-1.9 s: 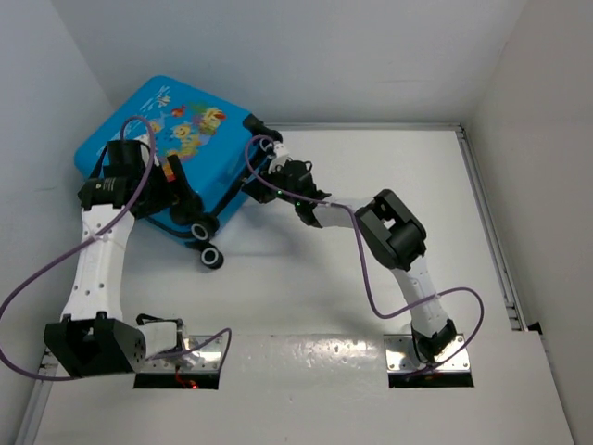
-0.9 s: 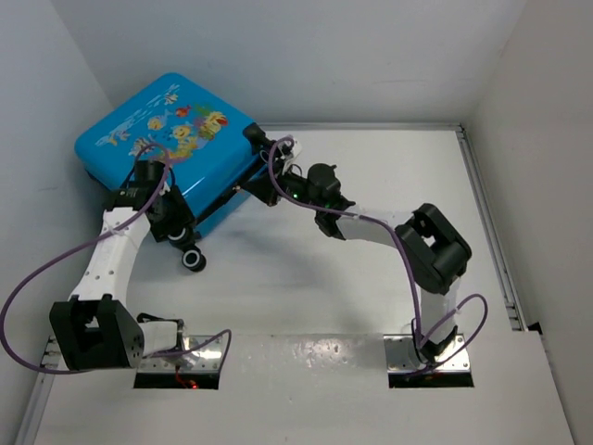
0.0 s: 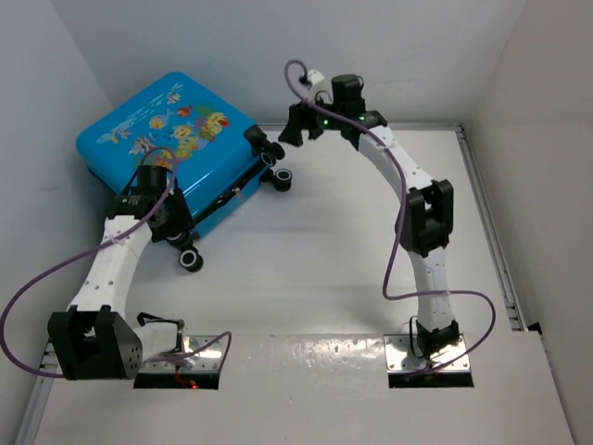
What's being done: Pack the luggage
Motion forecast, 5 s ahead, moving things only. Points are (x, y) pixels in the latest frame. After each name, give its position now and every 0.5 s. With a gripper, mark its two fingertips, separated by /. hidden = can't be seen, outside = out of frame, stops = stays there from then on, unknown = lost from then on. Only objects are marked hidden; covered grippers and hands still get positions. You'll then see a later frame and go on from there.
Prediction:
blue suitcase with fish print: (174, 157) (174, 157) (174, 157) (175, 156) (225, 152) (252, 150) stops
robot's left gripper: (173, 235)/(191, 228) (172, 234)/(191, 228) (172, 234)/(191, 228) (172, 235)/(191, 229) (195, 229)/(214, 227) (210, 221)/(228, 220) (215, 219)/(232, 219) stops
robot's right gripper: (280, 138)/(295, 126) (261, 174)/(279, 157) (263, 155)/(282, 139) (264, 155)/(273, 147) (309, 174)/(320, 168) (328, 166)/(341, 161) (330, 172)/(343, 167) (328, 159)/(341, 154) (327, 160)/(341, 155) (350, 141)/(365, 137) (290, 223)/(303, 216)

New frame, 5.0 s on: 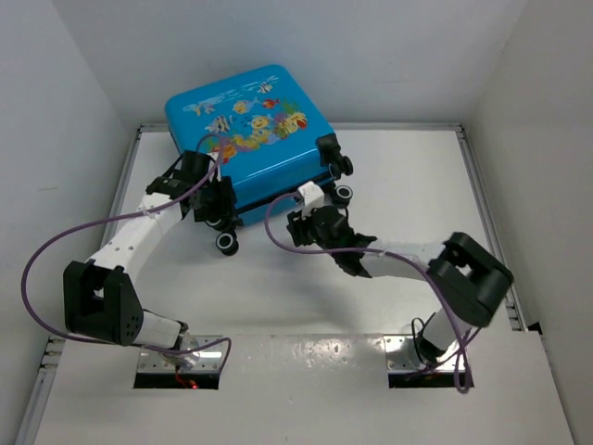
blue suitcase with fish print: (252, 147) (252, 147) (252, 147) (252, 147) (252, 147) (250, 147) (246, 145) (240, 143) (239, 143) (237, 142) (218, 144)
robot's left gripper: (219, 219)/(236, 217) (218, 219)/(236, 217) (219, 219)/(236, 217) (219, 219)/(236, 217) (219, 220)/(236, 217) (212, 219)/(228, 216) (204, 218)/(220, 212) (192, 213)/(208, 208) (180, 208)/(197, 205) (157, 169)/(189, 167) (185, 170)/(216, 172)
robot's right gripper: (290, 223)/(303, 216) (280, 190)/(288, 187) (291, 203)/(298, 200) (290, 203)/(295, 201) (291, 195)/(291, 195) (304, 191)/(304, 191) (309, 193)/(309, 193) (328, 180)/(328, 180) (330, 158)/(330, 158) (320, 148)/(320, 148) (287, 165)/(287, 165)

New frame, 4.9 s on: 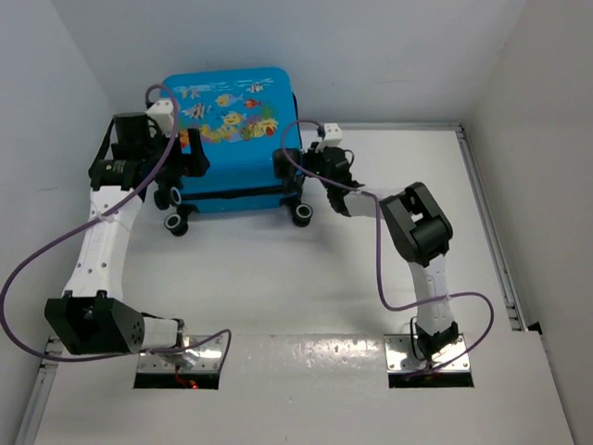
blue suitcase with fish print: (228, 142) (190, 148) (190, 148) (214, 154) (248, 172) (258, 173) (249, 162) (234, 147) (233, 146) (227, 176) (231, 189)
robot's left gripper: (175, 161)/(207, 163) (199, 190)/(229, 197) (195, 212)/(212, 218) (226, 215)/(239, 226) (217, 232)/(225, 248) (201, 225)/(208, 241) (174, 204)/(180, 220) (163, 184)/(169, 200) (162, 185)/(169, 200) (145, 222)/(149, 239) (159, 240)/(162, 257)
robot's right gripper: (303, 155)/(303, 155) (253, 188)/(253, 188) (257, 187)/(257, 187) (284, 193)/(284, 193) (311, 216)/(311, 216) (355, 205)/(355, 205) (349, 184)/(349, 184) (328, 152)/(328, 152) (314, 131)/(314, 131) (311, 169)/(311, 169) (321, 182)/(321, 182)

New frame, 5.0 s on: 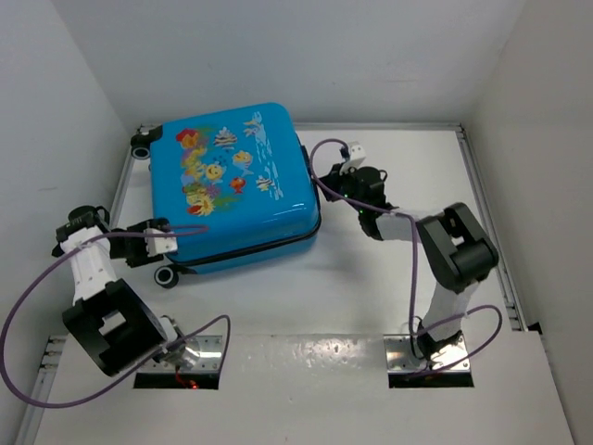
blue suitcase with fish print: (232, 189) (234, 186) (234, 184) (235, 184) (246, 179) (246, 177) stops
robot's left gripper: (160, 240)/(162, 257) (152, 210)/(164, 243) (101, 167)/(117, 181) (153, 161)/(157, 161) (181, 122)/(186, 123) (178, 105)/(199, 110) (234, 122)/(251, 145) (300, 212)/(308, 237) (321, 225)/(326, 243) (316, 212)/(323, 225) (318, 209)/(326, 221)
robot's right gripper: (320, 178)/(320, 178) (319, 167)/(319, 167) (320, 167)/(320, 167) (319, 171)/(319, 171) (326, 184)/(326, 184) (324, 203)/(324, 203) (320, 207)/(320, 207) (328, 198)/(328, 198) (332, 191)/(332, 191) (334, 189)/(334, 189) (336, 184)/(336, 184)

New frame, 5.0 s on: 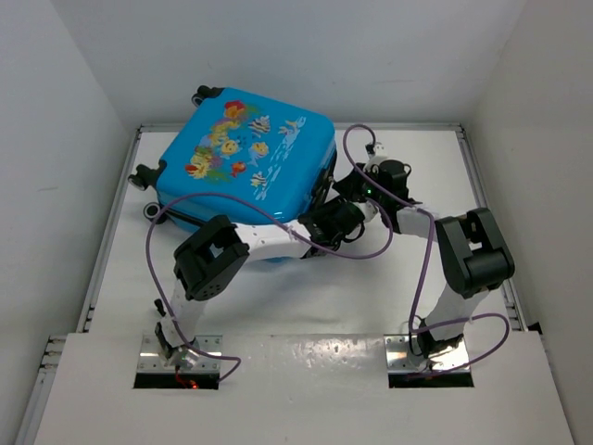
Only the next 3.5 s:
blue suitcase with fish print: (246, 173) (247, 173) (240, 172) (234, 172) (230, 172) (225, 174) (215, 171) (204, 167)
robot's left gripper: (318, 209)/(326, 221) (317, 212)/(318, 215) (303, 227)/(303, 228) (288, 227)/(297, 248) (290, 231)/(290, 231) (257, 248)/(258, 249) (241, 252)/(240, 255) (231, 231)/(229, 256)
robot's right gripper: (336, 184)/(336, 184) (338, 181)/(338, 181) (336, 184)/(336, 184) (330, 193)/(330, 193) (331, 191)/(331, 191) (331, 197)/(331, 197) (318, 184)/(318, 184) (305, 169)/(315, 169)

